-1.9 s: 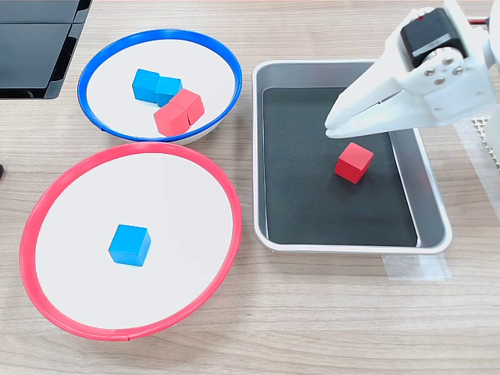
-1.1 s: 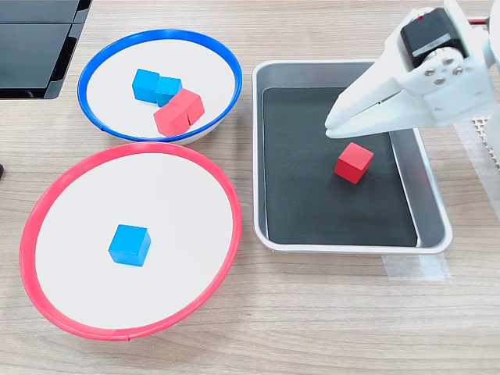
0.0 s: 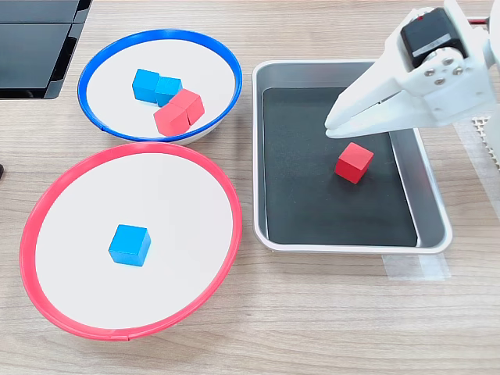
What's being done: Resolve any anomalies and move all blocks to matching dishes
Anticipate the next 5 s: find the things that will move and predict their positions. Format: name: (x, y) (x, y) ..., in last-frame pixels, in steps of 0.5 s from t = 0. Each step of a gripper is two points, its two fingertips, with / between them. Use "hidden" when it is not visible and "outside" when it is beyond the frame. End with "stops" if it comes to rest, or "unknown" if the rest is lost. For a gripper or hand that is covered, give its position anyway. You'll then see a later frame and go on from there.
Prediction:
blue cube: (130, 245) (130, 245) (130, 245) (130, 245) (133, 238) (152, 200) (153, 165) (150, 131) (148, 109) (150, 106) (151, 104)
white robot gripper: (326, 126)/(327, 134) (313, 106)/(327, 118) (181, 175)/(240, 177) (102, 224)/(178, 221) (107, 234)/(162, 233) (129, 202)/(174, 202) (139, 168)/(185, 167) (145, 134)/(196, 131) (148, 114)/(202, 110) (145, 117)/(200, 113) (152, 119)/(200, 116)

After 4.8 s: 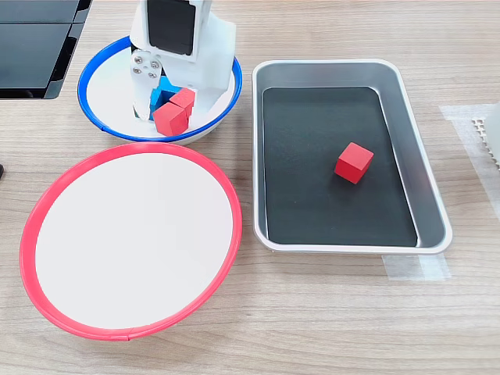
red cube: (170, 120) (183, 118) (163, 180) (134, 258) (128, 248) (128, 248) (128, 248) (126, 247) (122, 246) (121, 243) (121, 241)
red cube: (183, 103) (189, 102) hidden hidden (191, 102) (191, 102) (193, 100) (175, 162) (152, 240) (141, 269) (138, 267)
white robot gripper: (144, 119)/(198, 114) (164, 119)/(202, 118) (152, 165)/(195, 157) (133, 223)/(186, 205) (202, 98)/(232, 87) (188, 104)/(211, 78) (188, 117)/(204, 87) (172, 165)/(189, 133) (151, 222)/(172, 187) (221, 204)/(246, 171) (328, 153)/(354, 125)

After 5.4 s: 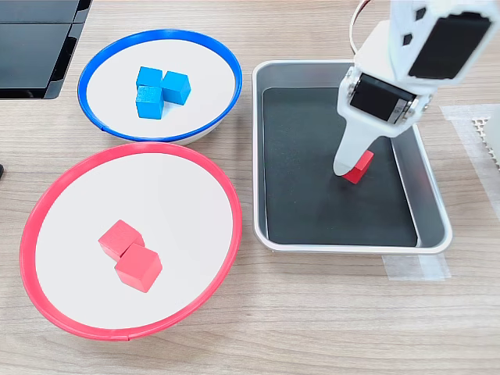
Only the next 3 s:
red cube: (354, 162) (350, 152) (288, 173) (189, 217) (170, 226) stops
white robot gripper: (339, 173)/(362, 145) (331, 160)/(357, 136) (261, 159)/(293, 139) (153, 170)/(191, 156) (196, 157)/(223, 152) (277, 138)/(288, 143) (325, 127)/(327, 138)

